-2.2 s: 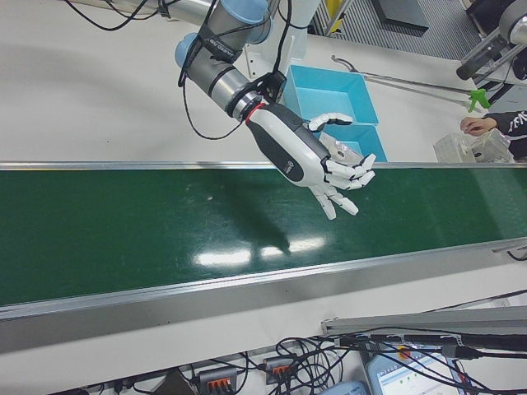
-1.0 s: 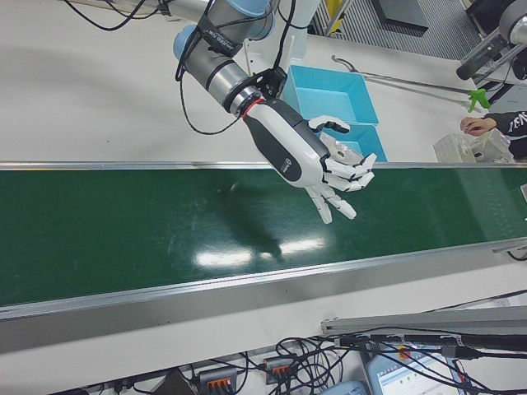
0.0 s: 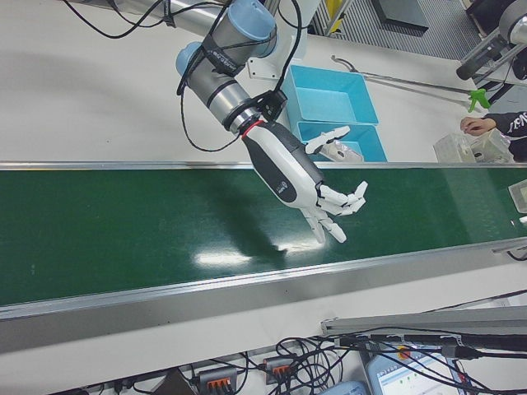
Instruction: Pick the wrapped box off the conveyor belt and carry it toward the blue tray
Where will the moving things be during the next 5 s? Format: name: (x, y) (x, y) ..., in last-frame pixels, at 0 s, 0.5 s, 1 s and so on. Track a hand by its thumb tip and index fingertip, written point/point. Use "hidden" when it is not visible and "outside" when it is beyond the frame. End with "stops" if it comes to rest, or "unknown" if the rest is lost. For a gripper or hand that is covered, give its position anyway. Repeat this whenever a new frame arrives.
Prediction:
plastic-wrapped white box: (522, 195) (520, 194) (518, 194) (515, 193) (512, 193) (509, 192) (505, 191) (501, 191) (496, 191) (492, 191) (484, 191)
white five-fingered robot hand: (349, 128)/(366, 183) (336, 138)/(341, 177) (323, 147)/(317, 172) (310, 156)/(293, 166) (277, 149)/(266, 153) (245, 142)/(239, 140) (233, 145)/(221, 143) (221, 148)/(203, 147) (227, 146)/(210, 145) (260, 138)/(254, 135) (306, 137)/(299, 133)

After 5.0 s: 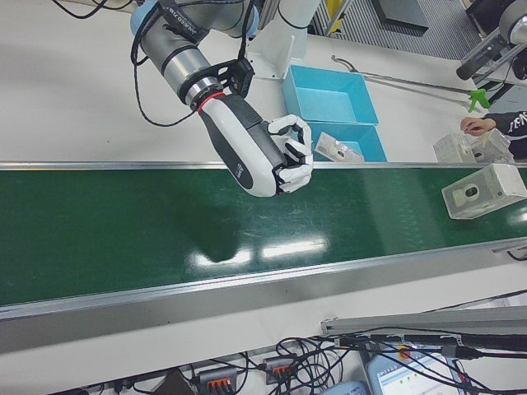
plastic-wrapped white box: (484, 191) (477, 191) (470, 192) (462, 192) (453, 193) (444, 193) (434, 193) (424, 194) (414, 194) (405, 194) (396, 195)
white five-fingered robot hand: (306, 137)/(299, 133) (308, 140)/(301, 137) (309, 143)/(302, 140) (309, 146)/(302, 145) (310, 149)/(301, 149) (314, 150)/(305, 154) (318, 157)/(318, 182) (324, 158)/(333, 201) (329, 154)/(348, 214) (327, 152)/(350, 219) (321, 151)/(344, 218)

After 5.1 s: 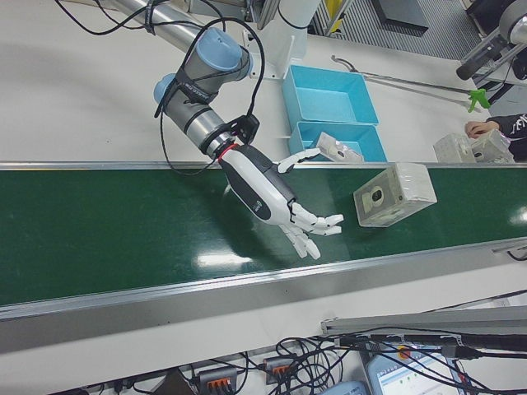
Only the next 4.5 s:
plastic-wrapped white box: (394, 195) (386, 195) (377, 196) (366, 196) (351, 196) (341, 195) (333, 193) (328, 184) (338, 151) (347, 118)
white five-fingered robot hand: (319, 151)/(343, 217) (321, 152)/(343, 215) (322, 153)/(344, 212) (323, 155)/(344, 211) (324, 158)/(344, 213) (322, 160)/(344, 213) (318, 161)/(344, 210) (316, 156)/(345, 202) (322, 125)/(351, 171) (327, 94)/(357, 140)

